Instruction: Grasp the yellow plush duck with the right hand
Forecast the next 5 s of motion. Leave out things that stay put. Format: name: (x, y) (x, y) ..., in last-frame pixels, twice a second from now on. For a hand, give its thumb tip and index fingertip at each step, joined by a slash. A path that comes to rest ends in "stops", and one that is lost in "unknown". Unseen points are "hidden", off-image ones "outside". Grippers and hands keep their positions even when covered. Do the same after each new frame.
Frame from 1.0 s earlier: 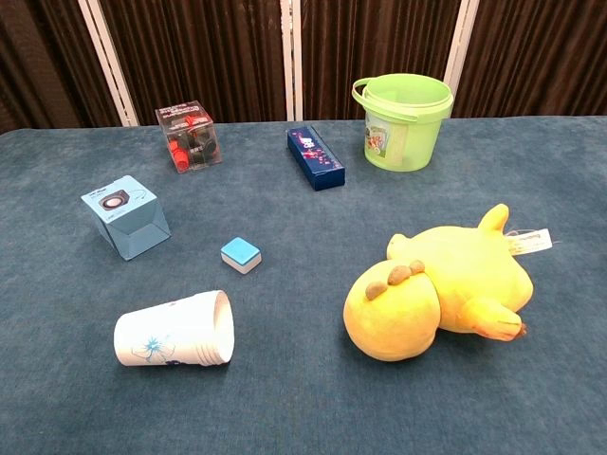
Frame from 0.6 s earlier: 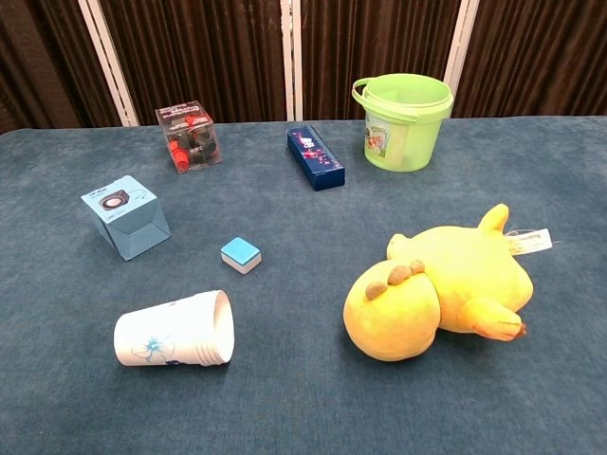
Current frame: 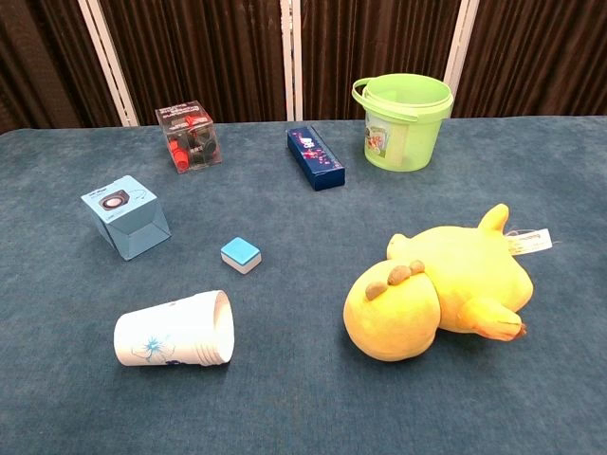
yellow plush duck: (439, 288) (439, 288) (439, 288) (439, 288) (439, 288) (444, 279) (453, 272) (442, 283) (438, 282) (445, 269) (444, 282)
right robot hand: outside outside (529, 240)/(444, 188) (461, 263)/(382, 215) (434, 282)/(363, 239) (458, 278)/(386, 234) (473, 267)/(402, 224) (444, 292)/(371, 246) (438, 292)/(365, 249) (459, 266)/(388, 221) (461, 282)/(389, 240)

